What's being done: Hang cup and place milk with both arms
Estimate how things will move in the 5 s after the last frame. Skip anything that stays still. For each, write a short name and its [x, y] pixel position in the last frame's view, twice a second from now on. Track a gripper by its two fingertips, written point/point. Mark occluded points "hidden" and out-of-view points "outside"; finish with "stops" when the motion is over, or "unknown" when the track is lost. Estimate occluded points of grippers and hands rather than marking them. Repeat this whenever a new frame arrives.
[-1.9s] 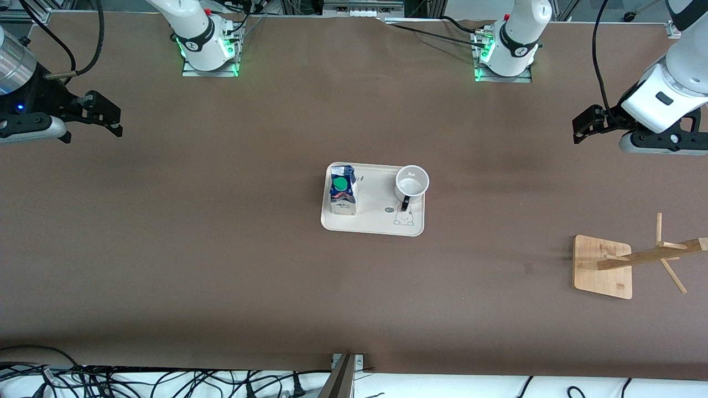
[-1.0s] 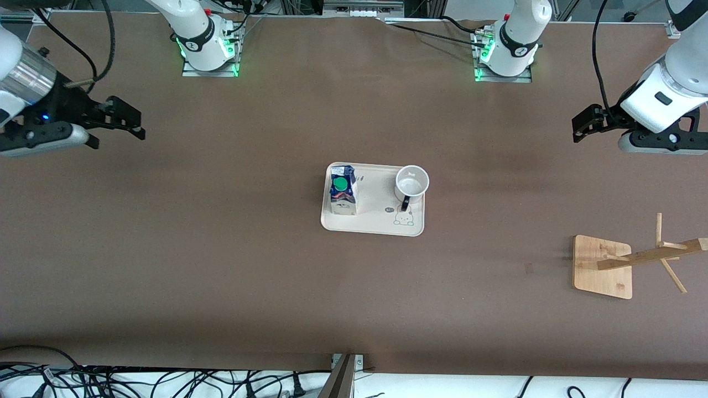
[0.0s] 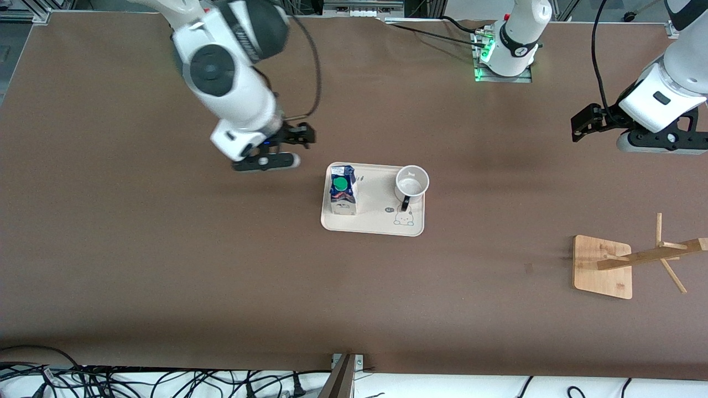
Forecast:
blue and white milk carton: [343, 190] [343, 190] [343, 190] [339, 192] [304, 205] [250, 215] [205, 215] [194, 214] stops
robot's left gripper: [576, 138]/[620, 139] [576, 138]/[620, 139] [576, 136]/[620, 138] [577, 136]/[621, 137] [578, 134]/[623, 136] [578, 133]/[623, 134] [577, 132]/[622, 134] [578, 132]/[623, 134] [576, 128]/[621, 129] [566, 132]/[611, 135] [502, 139]/[542, 150]
robot's right gripper: [269, 149]/[305, 146] [317, 162]/[350, 163] [326, 169]/[358, 170] [334, 175]/[350, 175] [312, 181]/[321, 181] [233, 204]/[242, 203] [183, 200]/[192, 198] [181, 198]/[190, 196] [175, 199]/[196, 195] [165, 203]/[196, 197] [131, 179]/[169, 172]

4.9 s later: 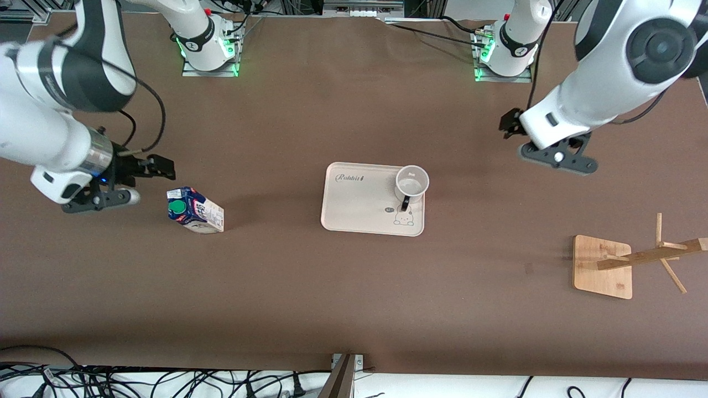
white smiley cup with black handle: [412, 185] [412, 185] [412, 185] [412, 185] [412, 185] [456, 194] [504, 203] [551, 213] [610, 220] [630, 221] [635, 221]
robot's left gripper: [509, 134]/[550, 144] [453, 168]/[487, 182] [415, 172]/[445, 188] [400, 167]/[427, 182] [395, 170]/[407, 177] [396, 177]/[397, 178] [402, 182]/[404, 182] [524, 195]/[526, 196] [607, 205]/[610, 206] [616, 204]/[618, 204] [621, 204]/[623, 205]
robot's right gripper: [136, 183]/[173, 177] [107, 156]/[147, 149] [91, 137]/[133, 129] [85, 125]/[128, 117] [83, 126]/[126, 119] [76, 132]/[121, 125] [76, 140]/[121, 134] [77, 146]/[122, 139] stops

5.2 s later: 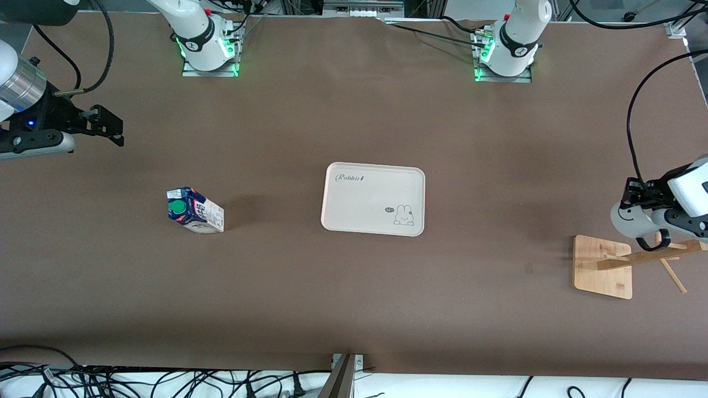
white smiley cup with black handle: [636, 221] [644, 222] [645, 227] [648, 248] stops
robot's left gripper: [622, 204]/[625, 205] [631, 205]/[633, 206] [633, 206]/[636, 207] [616, 202]/[641, 212] [612, 200]/[648, 213] [596, 196]/[633, 208] [558, 178]/[601, 185] [558, 171]/[602, 179] [589, 177]/[635, 179] [584, 150]/[629, 154] [588, 150]/[632, 154]
robot's right gripper: [74, 149]/[120, 143] [74, 149]/[120, 143] [74, 149]/[120, 143] [74, 148]/[119, 143] [74, 148]/[119, 143] [75, 146]/[120, 141] [82, 138]/[126, 134] stops

